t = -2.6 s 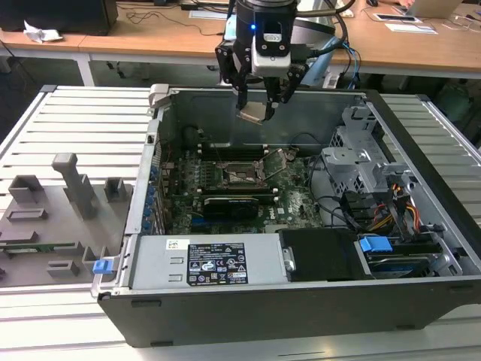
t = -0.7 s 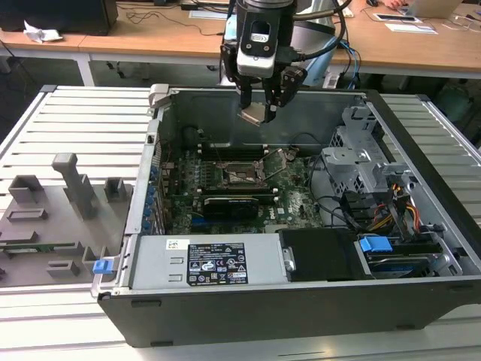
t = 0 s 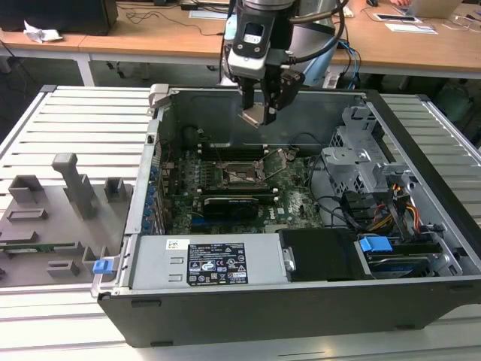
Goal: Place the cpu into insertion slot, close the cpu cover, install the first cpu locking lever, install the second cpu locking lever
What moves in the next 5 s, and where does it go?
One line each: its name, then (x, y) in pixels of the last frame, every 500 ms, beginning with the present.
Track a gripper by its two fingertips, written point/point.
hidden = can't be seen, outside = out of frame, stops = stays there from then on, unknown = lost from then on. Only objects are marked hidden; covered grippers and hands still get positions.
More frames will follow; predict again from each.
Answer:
square silver CPU chip: (254, 116) (254, 117) (255, 119) (255, 121) (255, 123) (255, 126) (255, 128) (255, 130) (255, 132) stops
gripper: (267, 125)/(249, 113) (267, 127)/(250, 114) (266, 129)/(251, 115) (266, 131)/(252, 116) (266, 133)/(252, 118) (265, 135)/(252, 121) (264, 139)/(253, 124) (263, 142)/(254, 126) (263, 144)/(254, 128) stops

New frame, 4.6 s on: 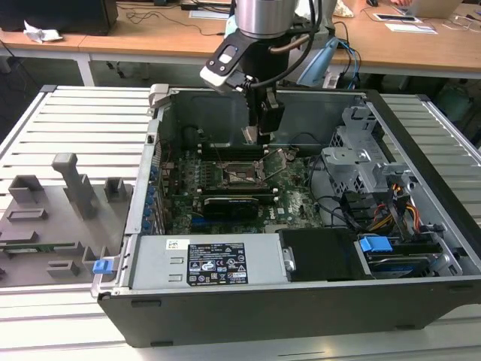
square silver CPU chip: (255, 135) (255, 136) (255, 137) (255, 140) (255, 143) (254, 144) (254, 146) (253, 149) (253, 153) (250, 155) (247, 157)
gripper: (262, 146)/(255, 130) (261, 147)/(255, 131) (261, 149)/(255, 133) (259, 153)/(255, 137) (258, 155)/(256, 139) (258, 156)/(256, 140) (257, 157)/(255, 141) (256, 160)/(255, 144) (255, 166)/(253, 150) (254, 168)/(251, 152) (248, 170)/(245, 154)

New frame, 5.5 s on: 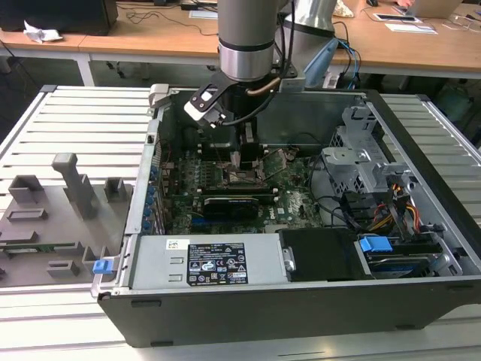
square silver CPU chip: (243, 159) (242, 161) (242, 162) (242, 163) (241, 165) (241, 168) stops
gripper: (245, 171)/(243, 155) (244, 173)/(242, 157) (243, 173)/(242, 158) (243, 174)/(242, 158) (242, 176)/(241, 160) (242, 180)/(240, 165) (241, 181)/(240, 166) stops

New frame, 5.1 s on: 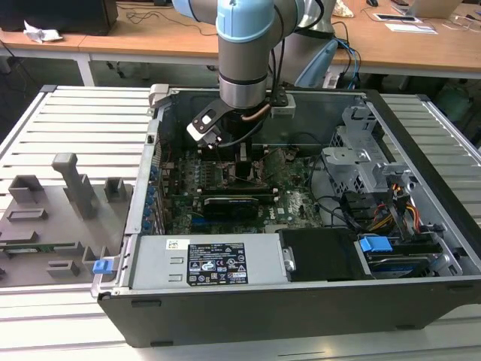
gripper: (241, 184)/(240, 169) (241, 185)/(240, 167) (241, 183)/(240, 166) (241, 179)/(240, 169) (240, 173)/(240, 173) (240, 173)/(240, 173) (240, 172)/(240, 172) (240, 172)/(240, 171) (241, 170)/(241, 169) (241, 166)/(241, 166) (242, 158)/(242, 158)

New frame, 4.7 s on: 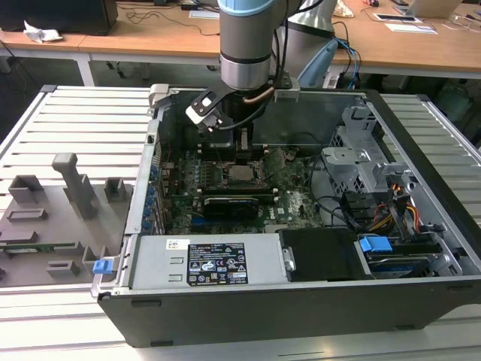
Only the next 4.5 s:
gripper: (241, 164)/(241, 164) (242, 157)/(242, 157) (242, 158)/(242, 158) (246, 159)/(246, 159) (252, 158)/(252, 158) (253, 156)/(253, 155) (263, 155)/(263, 155) (266, 154)/(266, 153) (276, 154)/(276, 153) (279, 155)/(279, 154)

